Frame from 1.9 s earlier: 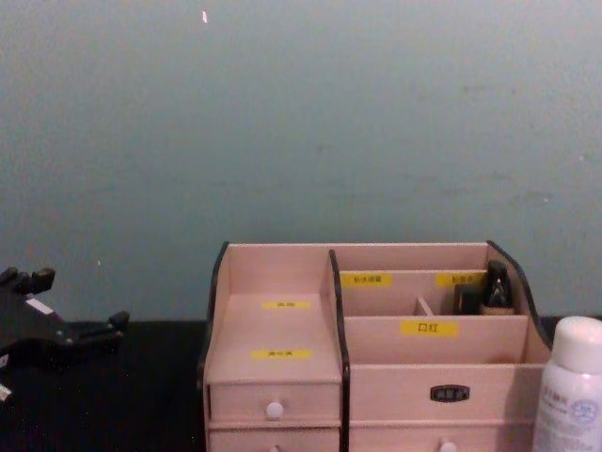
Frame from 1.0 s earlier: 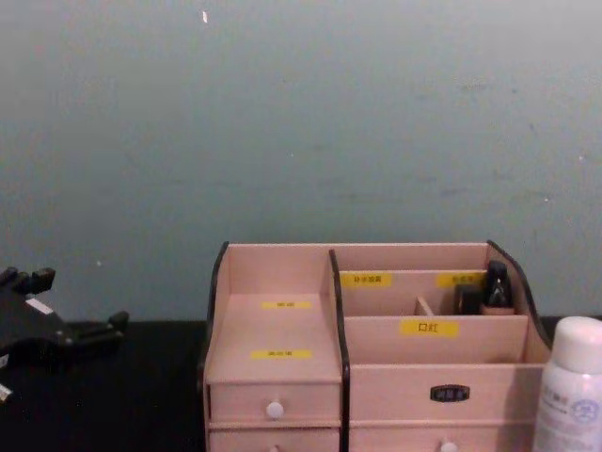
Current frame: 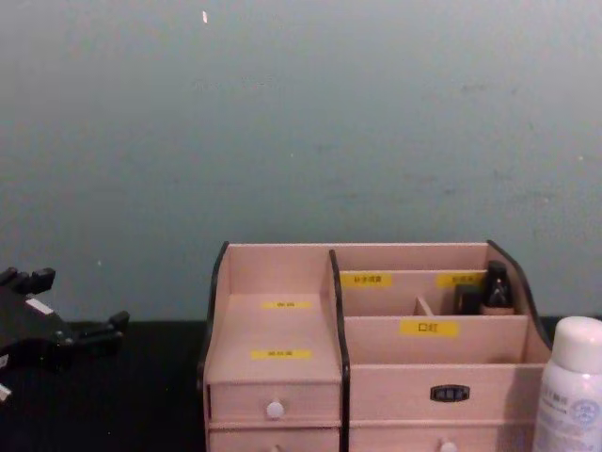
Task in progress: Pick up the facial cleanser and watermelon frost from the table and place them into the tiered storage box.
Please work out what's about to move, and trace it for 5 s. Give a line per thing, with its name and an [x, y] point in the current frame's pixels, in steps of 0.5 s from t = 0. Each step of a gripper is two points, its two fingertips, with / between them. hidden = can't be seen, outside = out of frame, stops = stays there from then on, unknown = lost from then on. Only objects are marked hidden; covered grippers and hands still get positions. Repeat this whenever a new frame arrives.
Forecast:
white spray bottle: [567, 422] [567, 422] [567, 422] [567, 422] [567, 422] [567, 422] [567, 422] [567, 422] [567, 422] [567, 422] [557, 335]
robot's right gripper: [587, 326]/outside [595, 326]/outside outside outside [598, 432]/outside [557, 427]/outside [540, 427]/outside [543, 426]/outside [552, 420]/[592, 401] [552, 420]/[592, 401] [548, 329]/[586, 310]

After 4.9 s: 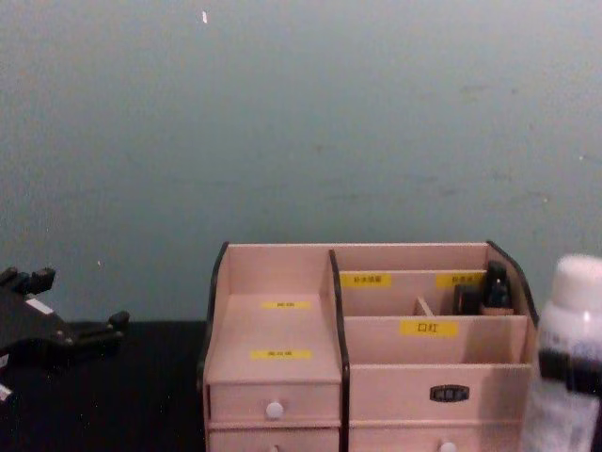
white spray bottle: [564, 367] [529, 207] [461, 199] [432, 210] [406, 222] [398, 243] [396, 274] [396, 284] [391, 286] stops
robot's right gripper: [550, 361]/[589, 341] [507, 204]/[544, 191] [442, 196]/[476, 187] [400, 205]/[433, 196] [389, 217]/[421, 207] [380, 241]/[412, 231] [379, 275]/[412, 263] [379, 285]/[412, 272] [370, 287]/[422, 267] [368, 275]/[422, 256] [386, 230]/[441, 209]

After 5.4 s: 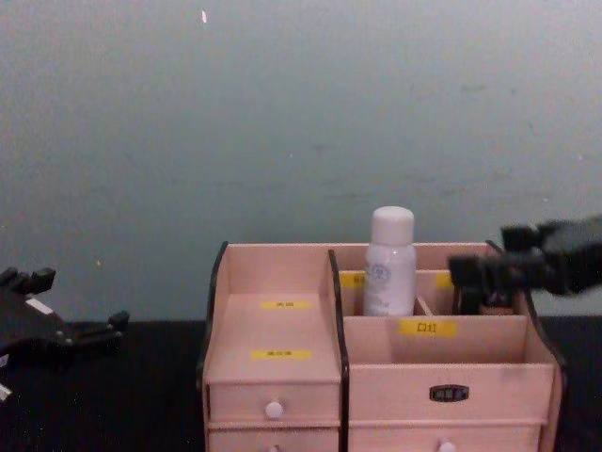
robot's right gripper: [459, 274]/[510, 241] [563, 436]/outside outside outside outside outside outside outside outside outside [524, 416]/[552, 366]

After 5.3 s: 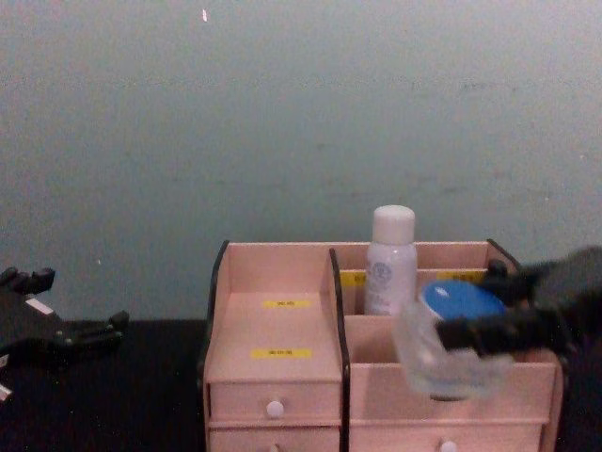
clear jar with blue lid: [454, 340] [380, 312] [306, 283] [284, 304] [284, 307] stops
robot's right gripper: [440, 328]/[472, 289] [330, 263]/[365, 236] [280, 263]/[315, 238] [269, 297]/[304, 271] [269, 300]/[304, 275] [264, 306]/[313, 271] [258, 291]/[307, 256] [298, 177]/[353, 148] [539, 183]/outside outside outside

